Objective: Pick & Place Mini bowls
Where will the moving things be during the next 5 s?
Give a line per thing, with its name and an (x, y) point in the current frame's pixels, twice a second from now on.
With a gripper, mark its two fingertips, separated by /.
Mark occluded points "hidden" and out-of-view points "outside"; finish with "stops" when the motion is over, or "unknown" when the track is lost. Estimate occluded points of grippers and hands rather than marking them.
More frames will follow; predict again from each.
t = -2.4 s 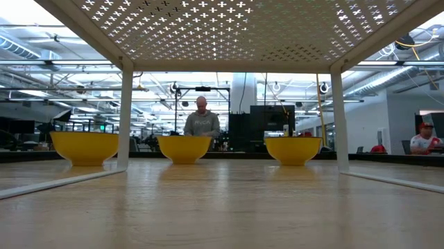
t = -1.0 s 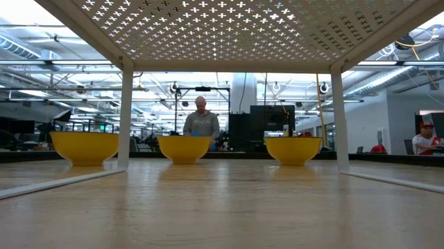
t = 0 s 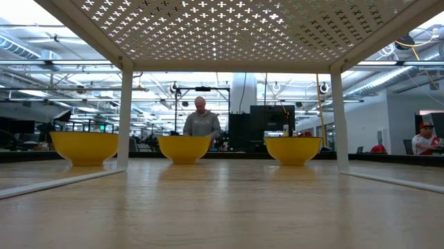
yellow bowl: (293, 150) (293, 150) (293, 150) (293, 150) (295, 150) (297, 149) (287, 130) hidden hidden hidden hidden
right gripper: outside outside (317, 101)/(323, 102) (314, 133)/(323, 137) (311, 137)/(317, 140) (308, 141)/(312, 143) (295, 125)/(298, 127) outside outside outside outside

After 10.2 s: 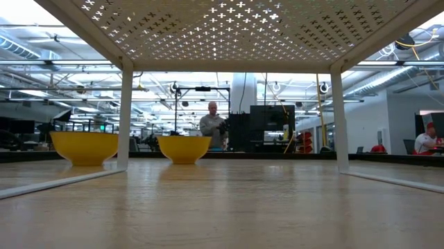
left gripper: outside outside (164, 104)/(171, 103) (168, 121)/(173, 119) (172, 140)/(176, 138) outside outside outside outside outside outside

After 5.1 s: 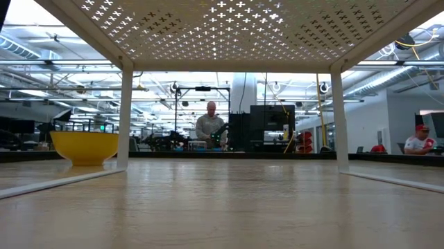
yellow bowl: (85, 147) (85, 147) (85, 147) (85, 147) (85, 147) (85, 147) (85, 147) (90, 148) (98, 146) hidden hidden
left gripper: outside outside outside outside outside outside (79, 140)/(89, 139) (84, 148)/(88, 147) (86, 143)/(89, 143) outside outside

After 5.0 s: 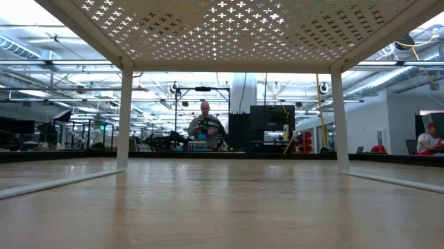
left gripper: outside outside outside outside outside outside outside outside outside (111, 47)/(117, 46) (96, 58)/(101, 56)

